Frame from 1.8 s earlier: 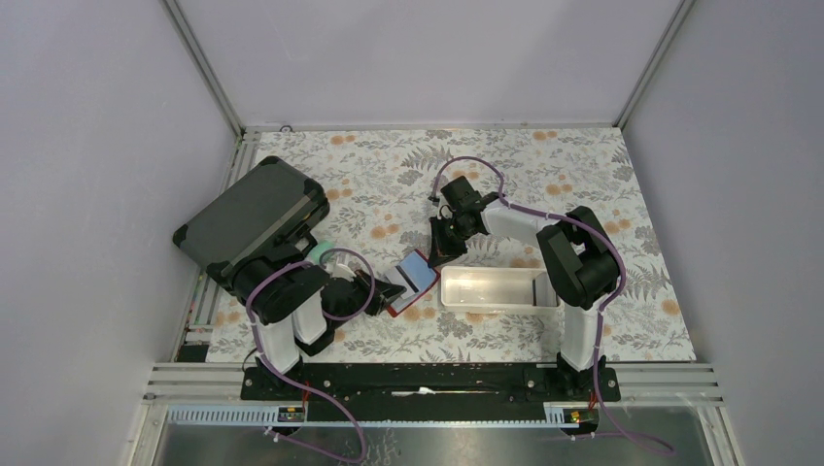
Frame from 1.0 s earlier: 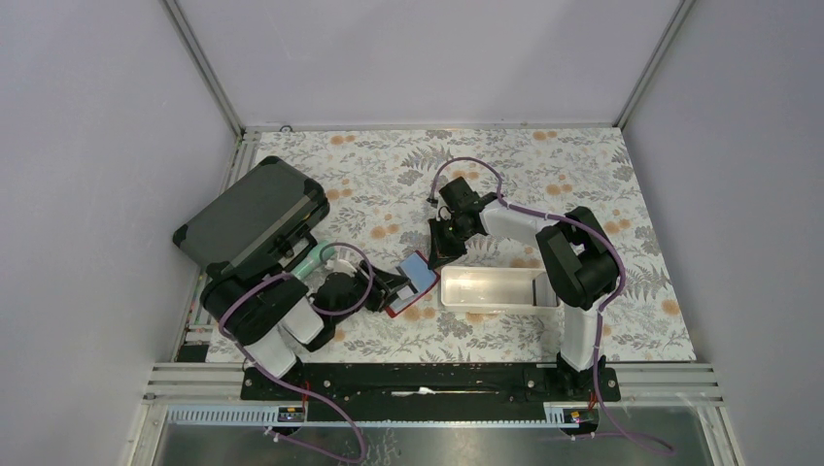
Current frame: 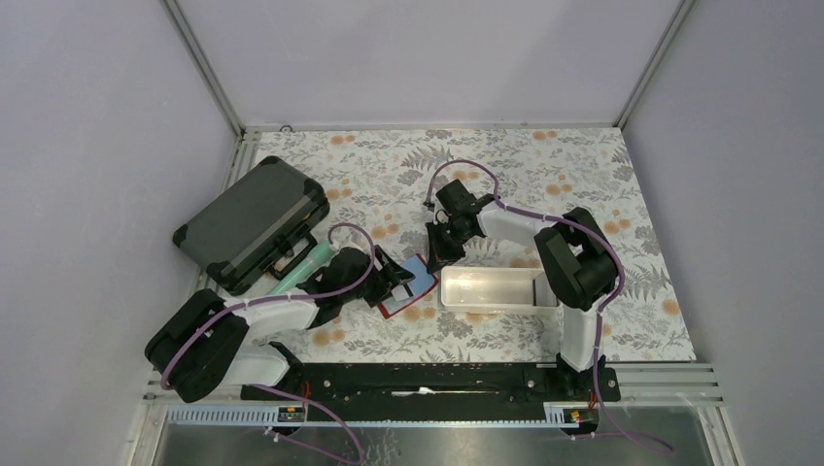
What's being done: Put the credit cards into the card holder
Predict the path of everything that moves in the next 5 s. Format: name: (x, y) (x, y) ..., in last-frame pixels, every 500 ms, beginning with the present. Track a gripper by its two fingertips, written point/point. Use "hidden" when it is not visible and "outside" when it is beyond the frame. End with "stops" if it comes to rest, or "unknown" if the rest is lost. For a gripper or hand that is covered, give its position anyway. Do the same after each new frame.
silver credit card with black stripe: (400, 292) (400, 292) (399, 292) (399, 292) (404, 291) (408, 290) (411, 288) (412, 284) (413, 277) (413, 273) hidden
robot's left gripper: (395, 290)/(411, 275) (396, 288)/(409, 279) (387, 287)/(408, 278) (386, 289)/(407, 280) (393, 288)/(411, 279) (399, 288)/(417, 279) (404, 287)/(422, 278) (394, 289)/(414, 279) (367, 304)/(387, 293) (378, 298)/(387, 292) (380, 295)/(388, 290)
robot's right gripper: (430, 271)/(430, 271) (430, 271)/(430, 271) (430, 271)/(430, 271) (429, 271)/(429, 271) (429, 271)/(429, 271) (429, 271)/(429, 271) (429, 271)/(429, 271) (429, 271)/(429, 271) (428, 267)/(428, 267) (420, 267)/(420, 267) (405, 280)/(405, 280)

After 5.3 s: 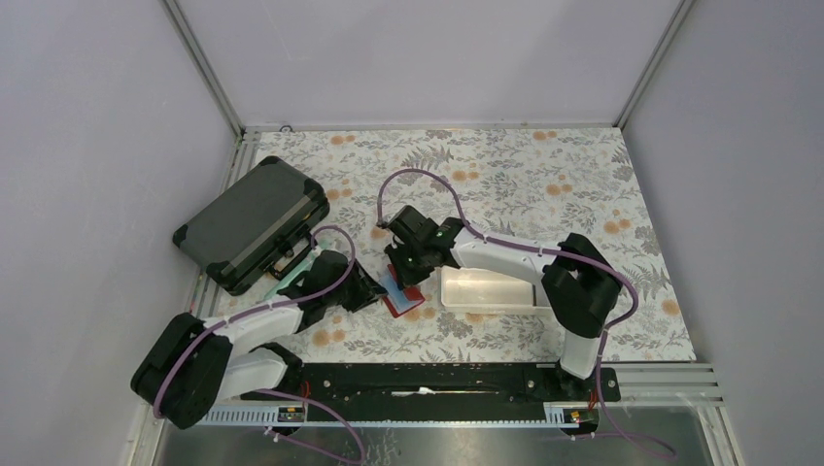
red card holder: (400, 292) (400, 293) (406, 287) (411, 284) (409, 287) (401, 292) (392, 294) (384, 296) (381, 296) hidden hidden
robot's left gripper: (378, 296)/(385, 290) (356, 296)/(372, 283) (358, 297)/(375, 282) (364, 295)/(381, 281) (365, 297)/(382, 283) (366, 296)/(380, 282) (338, 290)/(354, 273) stops
robot's right gripper: (400, 287)/(402, 287) (385, 290)/(405, 279) (389, 278)/(414, 266) (426, 255)/(454, 249) (414, 268)/(437, 262) (394, 295)/(416, 280) (383, 308)/(407, 289) (371, 308)/(396, 288) (365, 315)/(393, 293) (372, 305)/(387, 293) (382, 294)/(383, 294)

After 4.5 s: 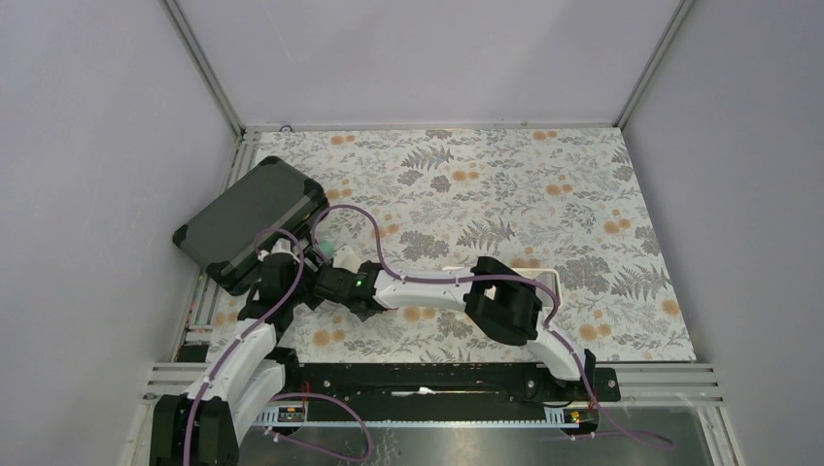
red card holder: hidden hidden hidden (388, 287) (389, 287) (385, 285) (380, 283) (388, 258) (395, 234) hidden hidden
robot's left gripper: (333, 288)/(348, 271) (337, 285)/(351, 270) (337, 288)/(353, 273) (350, 280)/(368, 270) (364, 284)/(378, 279) (368, 281)/(374, 279) (366, 279)/(373, 277) (357, 238)/(385, 240) (379, 252)/(413, 263) (397, 250)/(401, 250) (386, 250)/(391, 250)
robot's right gripper: (372, 305)/(387, 293) (382, 294)/(383, 294) (368, 312)/(395, 292) (391, 283)/(415, 276) (397, 282)/(414, 281) (387, 282)/(402, 283) (387, 279)/(387, 279) (393, 245)/(393, 245) (404, 234)/(404, 234) (400, 237)/(405, 239) (427, 215)/(460, 220)

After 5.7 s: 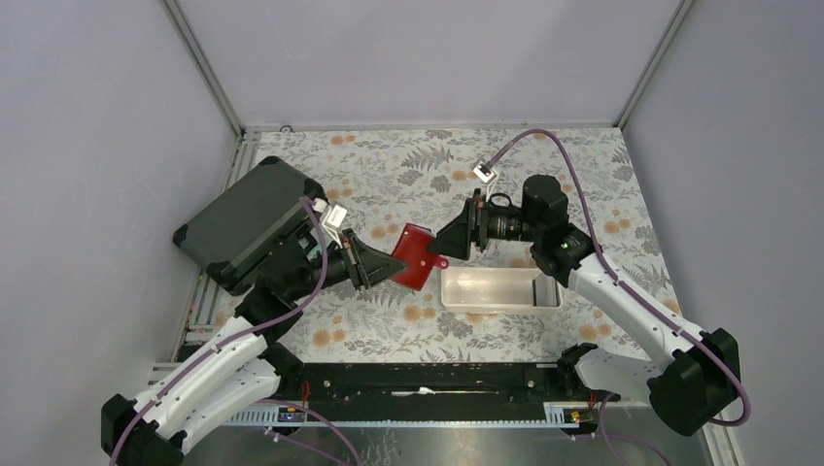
robot's left gripper: (405, 261)/(406, 263) (412, 270)/(412, 271) (408, 270)/(414, 279) (418, 277)/(420, 280) (419, 271)/(420, 272) (415, 262)/(415, 264) (416, 262)/(416, 263) (417, 262)/(417, 264) (418, 266)/(418, 268) stops
robot's right gripper: (427, 246)/(436, 234) (430, 258)/(431, 250) (428, 253)/(429, 252) (427, 257)/(428, 256) (448, 222)/(458, 220) (447, 250)/(452, 249) (442, 254)/(441, 249) (438, 255)/(435, 250) (435, 251)/(432, 248) (429, 262)/(426, 261) (428, 269)/(425, 268)

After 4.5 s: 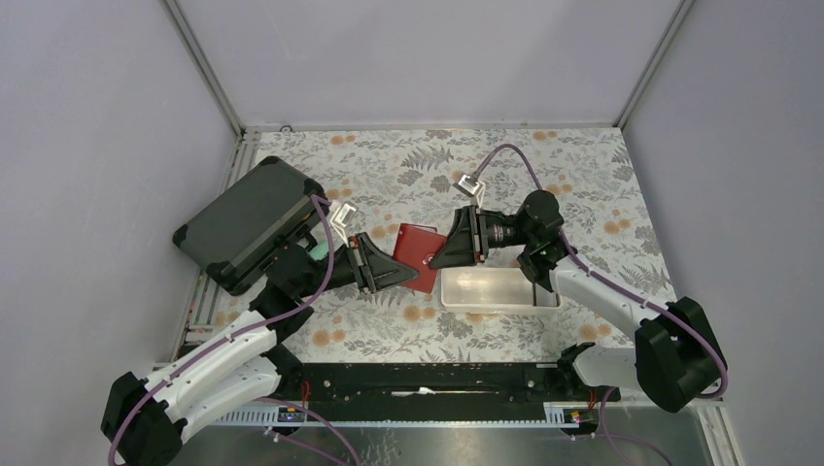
red card holder: (417, 257) (417, 257) (418, 259) (415, 251) (408, 246) (406, 245) stops
robot's left gripper: (419, 270)/(419, 271) (419, 270)/(419, 271) (419, 270)/(420, 272) (417, 263)/(417, 264) (411, 257)/(412, 258) stops
robot's right gripper: (429, 264)/(426, 263) (428, 269)/(425, 267) (423, 270)/(421, 268) (421, 260)/(417, 256) (421, 252)/(420, 249) (425, 249)/(426, 242) (437, 241)/(440, 234) (432, 243)/(430, 236) (423, 246)/(420, 240) (418, 245)/(417, 242) (404, 248)/(405, 246)

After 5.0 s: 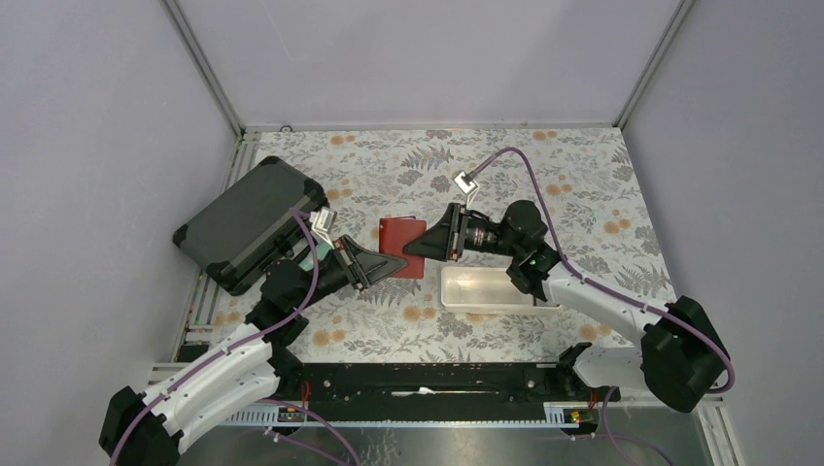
red card holder: (402, 247) (403, 246) (402, 245) (403, 245) (404, 248) (404, 246) (408, 252) (413, 261) (413, 266) (406, 263) (402, 259)
robot's left gripper: (406, 259)/(407, 259) (407, 258)/(408, 258) (407, 257)/(407, 257) (408, 256)/(408, 256) (409, 258)/(409, 258) (411, 263)/(412, 264) (386, 253)/(405, 263) (394, 255)/(410, 258) (409, 255)/(410, 255) (397, 252)/(398, 252) (393, 246)/(394, 247)
robot's right gripper: (403, 248)/(404, 246) (398, 247)/(398, 246) (397, 245)/(397, 245) (394, 244)/(394, 244) (393, 245)/(393, 246) (394, 248)/(395, 248) (405, 255)/(406, 253) (405, 268)/(406, 266) (405, 272)/(407, 268) (420, 274)/(421, 262) (419, 272)/(419, 270)

